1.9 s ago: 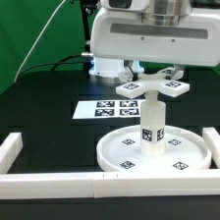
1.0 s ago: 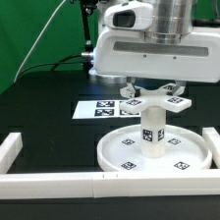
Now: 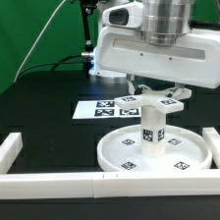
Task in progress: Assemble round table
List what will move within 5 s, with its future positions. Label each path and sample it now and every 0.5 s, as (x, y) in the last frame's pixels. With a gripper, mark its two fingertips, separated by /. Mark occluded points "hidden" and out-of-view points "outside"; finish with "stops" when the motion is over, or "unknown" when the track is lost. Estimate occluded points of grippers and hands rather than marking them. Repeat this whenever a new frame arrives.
gripper: (141, 100)/(166, 105) (144, 99)/(163, 107) (146, 98)/(163, 109) (144, 88)/(172, 98) (138, 83)/(178, 84) (133, 88)/(172, 83) (137, 92)/(172, 86) (134, 103)/(169, 97) (139, 102)/(163, 98) (140, 101)/(166, 101) (142, 99)/(165, 102)

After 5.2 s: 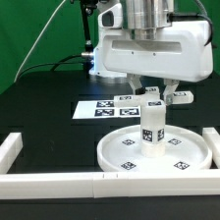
gripper: (143, 99)/(163, 103) (149, 99)/(158, 104) (150, 84)/(175, 88) (141, 89)/(181, 87) (130, 93)/(169, 91) (132, 96)/(170, 95) (137, 99)/(175, 99) (143, 99)/(168, 99) stops

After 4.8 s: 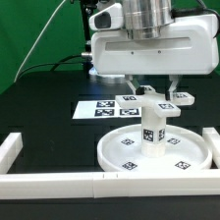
gripper: (143, 99)/(167, 99) (146, 98)/(164, 101) (147, 97)/(163, 102) (140, 90)/(172, 93) (136, 91)/(176, 87) (131, 96)/(167, 90) (131, 101)/(167, 95) (133, 105)/(169, 100) (139, 104)/(164, 101) (143, 101)/(167, 104) (145, 100)/(163, 105)

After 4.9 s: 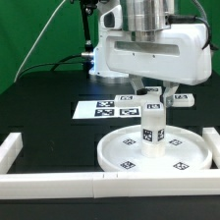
gripper: (144, 100)/(164, 105) (152, 99)/(157, 106) (157, 99)/(153, 107) (152, 83)/(160, 92) (146, 81)/(171, 87) (136, 87)/(176, 86) (138, 92)/(172, 87) (138, 96)/(170, 91) (137, 105)/(168, 99) (141, 105)/(164, 102) (141, 103)/(167, 104)

